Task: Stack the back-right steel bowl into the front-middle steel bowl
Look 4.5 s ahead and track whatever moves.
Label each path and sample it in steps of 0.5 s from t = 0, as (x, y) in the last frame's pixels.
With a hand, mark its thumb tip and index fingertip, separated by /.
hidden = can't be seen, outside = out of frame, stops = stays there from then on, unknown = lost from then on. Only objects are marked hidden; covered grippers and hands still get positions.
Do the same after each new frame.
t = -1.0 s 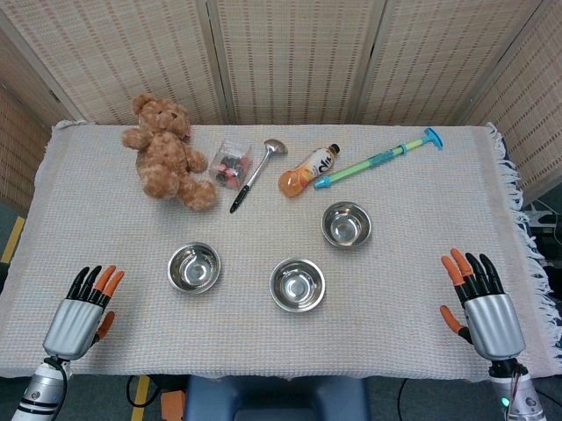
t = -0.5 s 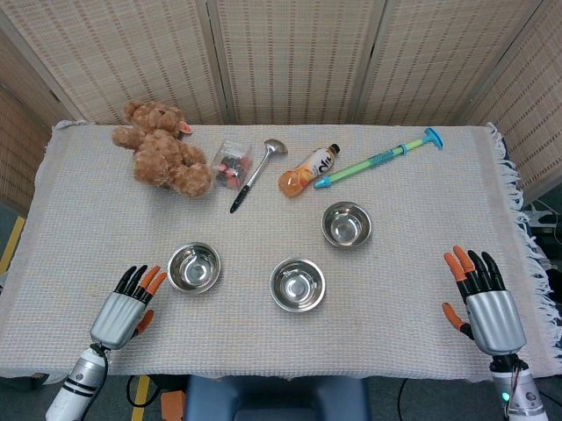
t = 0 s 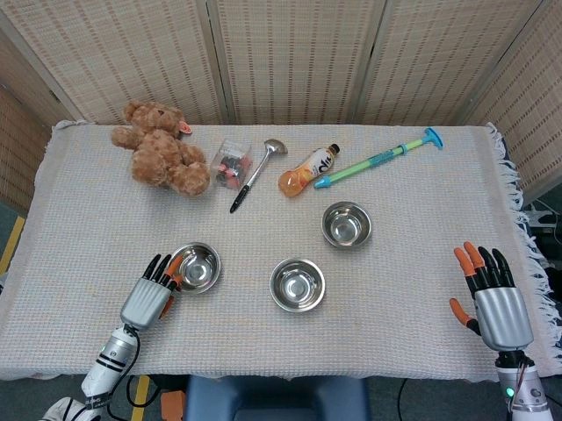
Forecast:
steel bowl: (194, 268) (198, 264) (258, 280) (299, 282) stops
steel bowl: (346, 225) (346, 225) (346, 225) (346, 225) (346, 225) (346, 225) (346, 225) (344, 225) (331, 235) (302, 273)
left robot hand: (172, 298)/(180, 277) (190, 294)/(196, 275) (247, 303)/(254, 290) (286, 305)/(294, 294) (263, 301)/(283, 278) (160, 289)/(174, 253) (135, 281)/(145, 241) (135, 282)/(146, 243) (132, 283)/(143, 245) (127, 284)/(138, 246)
right robot hand: (452, 300)/(457, 249) (455, 300)/(461, 249) (468, 299)/(482, 247) (492, 297)/(516, 245) (472, 300)/(486, 248) (405, 273)/(395, 225) (364, 253)/(353, 221) (350, 248)/(346, 231) (338, 259)/(333, 242) (314, 293)/(308, 280)

